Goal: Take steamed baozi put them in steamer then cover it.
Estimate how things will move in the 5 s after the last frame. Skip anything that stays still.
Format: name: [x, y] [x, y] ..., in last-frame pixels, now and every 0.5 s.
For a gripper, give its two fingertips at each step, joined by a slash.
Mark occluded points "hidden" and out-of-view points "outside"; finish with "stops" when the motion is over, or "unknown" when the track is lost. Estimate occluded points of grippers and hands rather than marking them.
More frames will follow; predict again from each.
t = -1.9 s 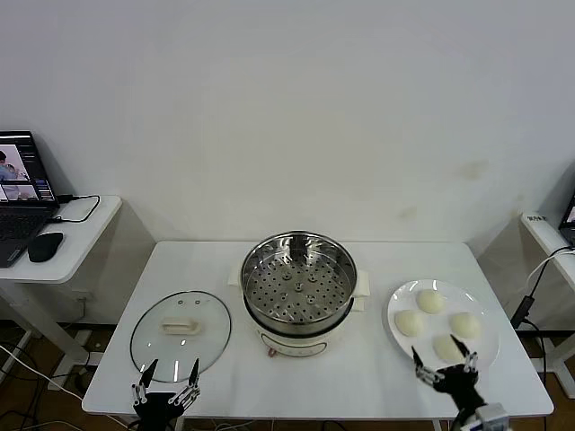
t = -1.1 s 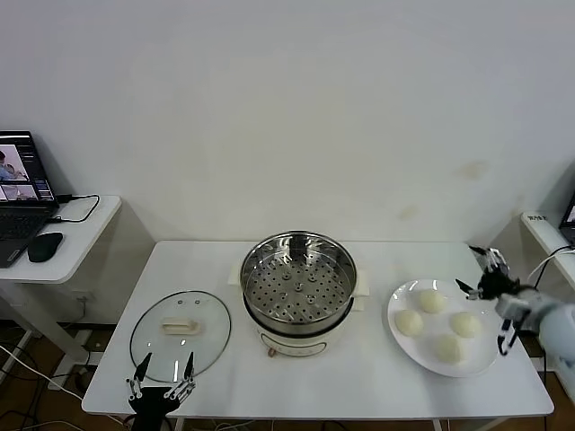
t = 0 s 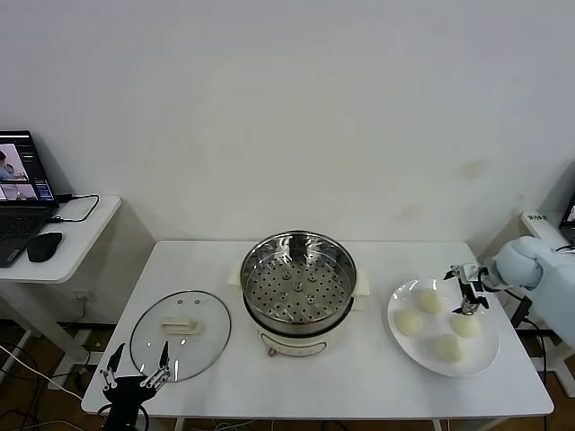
white baozi: [431, 301] [431, 301] [432, 299] [433, 294] [415, 271] [368, 222] [312, 229] [297, 247] [296, 253] [296, 257] [296, 260]
robot's left gripper: [123, 345]/[166, 343] [119, 344]/[162, 342] [117, 347]/[161, 344] [116, 347]/[159, 345] [121, 343]/[164, 341] [123, 337]/[165, 335] [117, 334]/[160, 331] [116, 333]/[160, 330] [116, 331]/[160, 328] [112, 326]/[157, 323] [116, 323]/[160, 320]
robot's right gripper: [445, 284]/[451, 315] [434, 286]/[440, 315] [429, 290]/[433, 315] [431, 290]/[434, 309] [425, 252]/[428, 272] [351, 203]/[359, 225] [294, 226]/[311, 243] [289, 248]/[309, 257] [283, 252]/[311, 262] [312, 212]/[335, 238] [399, 245]/[413, 280]

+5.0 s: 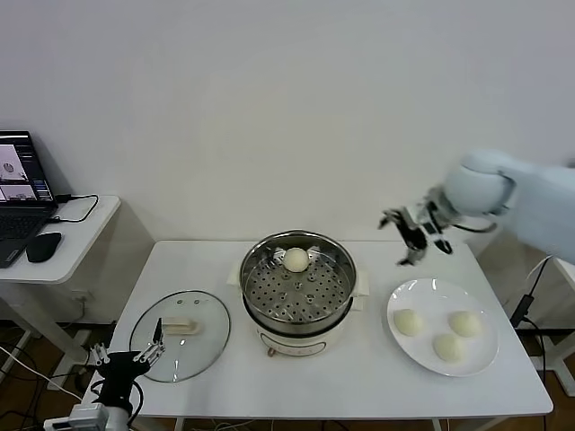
white baozi: [409, 322] [409, 322] [409, 322] [409, 322] [409, 315] [411, 281] [363, 248] [296, 251] [269, 269] [261, 277] [261, 277]
robot's left gripper: [116, 323]/[160, 320] [122, 321]/[165, 320] [122, 325]/[166, 323] [123, 324]/[167, 322] [127, 323]/[170, 322] [130, 319]/[174, 318] [135, 312]/[178, 312] [133, 313]/[176, 313] [133, 314]/[177, 313] [133, 313]/[177, 312] [140, 313]/[183, 313]
robot's right gripper: [399, 245]/[413, 280] [423, 299]/[434, 333] [424, 307]/[433, 339] [413, 309]/[420, 339] [412, 311]/[417, 332] [421, 273]/[424, 294] [354, 223]/[357, 248] [289, 247]/[290, 271] [270, 263]/[270, 285] [274, 254]/[274, 285] [343, 233]/[351, 268]

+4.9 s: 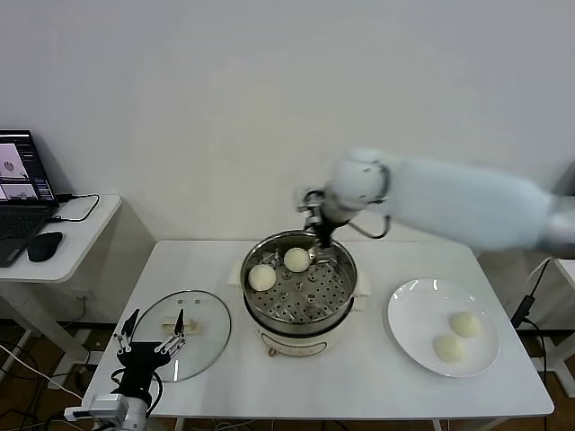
white baozi: [448, 348] [448, 348] [448, 348] [448, 348] [449, 347] [450, 345] [442, 312] [379, 263] [325, 246] [307, 276] [292, 301]
robot's left gripper: [138, 312]/[181, 312] [142, 316]/[185, 316] [142, 322]/[184, 322] [138, 324]/[181, 324] [142, 326]/[184, 326] [145, 328]/[186, 328] [148, 326]/[189, 326] [147, 323]/[188, 323] [140, 323]/[182, 322] stops
robot's right gripper: [324, 231]/[330, 265] [414, 266]/[426, 303] [457, 314]/[471, 351] [451, 325]/[465, 360] [446, 332]/[458, 365] [447, 334]/[456, 359] [439, 301]/[446, 324] [376, 220]/[382, 244] [299, 247]/[314, 269] [285, 287]/[307, 302] [280, 293]/[309, 309]

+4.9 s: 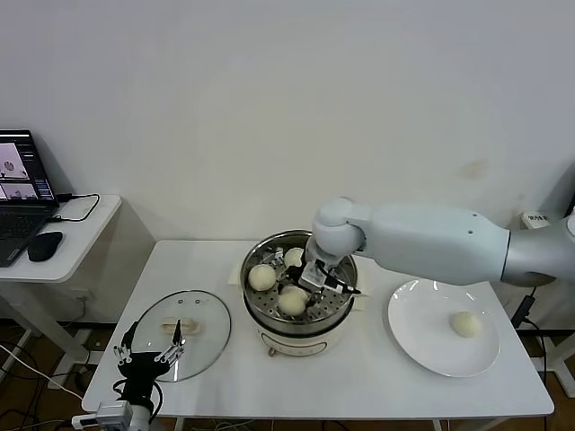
white baozi: [464, 324] [464, 324] [464, 324] [464, 324] [464, 324] [464, 324] [466, 324] [466, 318] [451, 286] [402, 242] [345, 243]
robot's right gripper: [280, 294]/[307, 309] [294, 260]/[323, 282] [383, 247]/[399, 280] [447, 273]/[455, 307] [469, 294]/[475, 326] [473, 310]/[479, 342] [471, 315]/[475, 340] [471, 314]/[474, 334] [463, 275]/[465, 295] [407, 225]/[408, 247] [344, 230]/[344, 252]

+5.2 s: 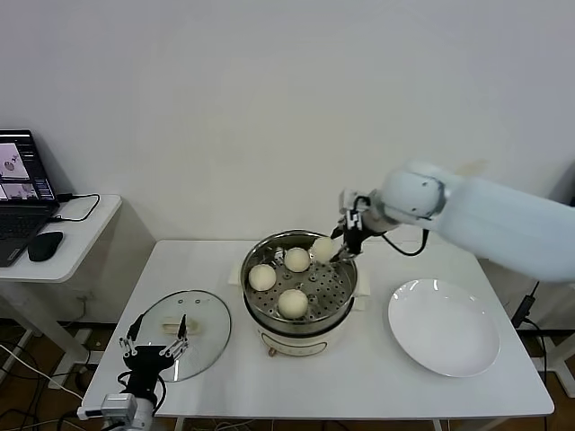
white baozi: [325, 250] [326, 261] [326, 273] [326, 277] stops
robot's left gripper: [142, 317]/[184, 317] [140, 316]/[182, 316] [141, 316]/[182, 316] [139, 316]/[180, 316] [137, 317]/[178, 319] [128, 310]/[161, 326] [150, 324]/[160, 346] [161, 315]/[164, 336] [167, 303]/[168, 324] [175, 296]/[177, 317] [174, 293]/[177, 310]
robot's right gripper: [334, 242]/[333, 263] [333, 264]/[331, 284] [332, 255]/[329, 286] [339, 228]/[326, 260] [361, 205]/[331, 228] [473, 278]/[435, 281] [500, 309]/[460, 306] [506, 325]/[464, 320] [508, 329]/[465, 326] [506, 332]/[464, 329] [501, 334]/[458, 331]

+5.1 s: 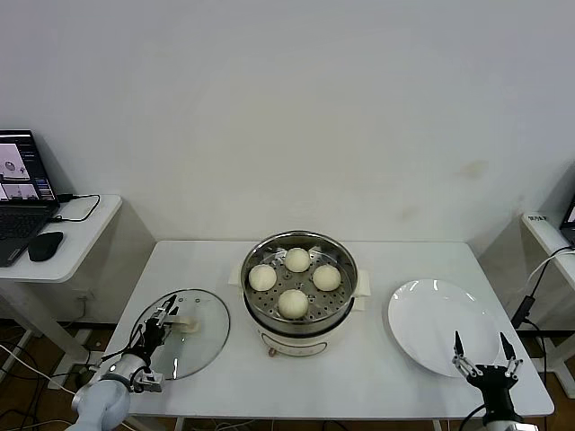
glass lid with cream handle: [180, 334] [173, 330] [146, 304] [173, 269] [240, 269] [288, 272] [299, 276] stops
robot's left gripper: [174, 295]/[177, 308] [172, 298]/[173, 301] [138, 273]/[140, 275] [153, 234]/[155, 236] [233, 223]/[234, 225] [282, 234]/[282, 237] [295, 238]/[295, 241] [299, 240]/[299, 243] [294, 231]/[297, 251] [268, 246]/[286, 275] [179, 284]/[222, 297]
robot's right gripper: [499, 334]/[457, 332] [492, 331]/[450, 330] [487, 330]/[446, 330] [475, 328]/[435, 329] [462, 327]/[422, 329] [455, 328]/[416, 332] [452, 329]/[412, 333] [450, 329]/[411, 333] [447, 330]/[408, 335] [441, 331]/[403, 336] [435, 335]/[396, 341]

